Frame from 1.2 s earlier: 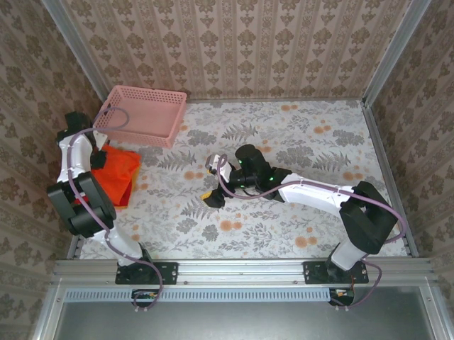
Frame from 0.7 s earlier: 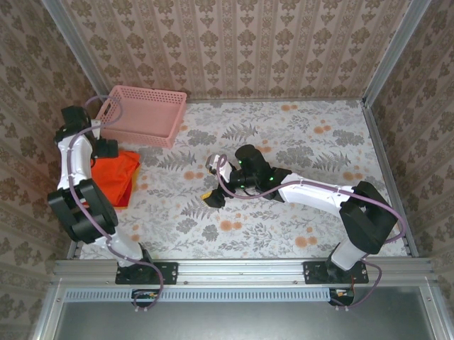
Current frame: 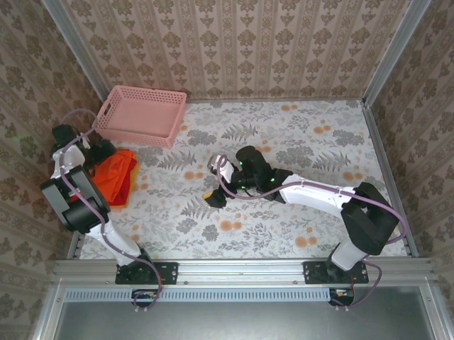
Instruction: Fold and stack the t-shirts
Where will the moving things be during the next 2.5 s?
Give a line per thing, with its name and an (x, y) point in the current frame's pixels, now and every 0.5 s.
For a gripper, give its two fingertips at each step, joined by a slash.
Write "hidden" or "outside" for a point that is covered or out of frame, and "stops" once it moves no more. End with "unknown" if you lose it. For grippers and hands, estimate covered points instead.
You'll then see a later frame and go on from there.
robot's left gripper: (94, 167)/(112, 152) (86, 153)/(106, 137) (134, 153)/(158, 151) (140, 162)/(165, 163) stops
robot's right gripper: (203, 196)/(212, 173) (219, 177)/(234, 157) (281, 153)/(306, 148) (312, 159)/(337, 160) (302, 158)/(325, 158) (302, 157)/(326, 157)

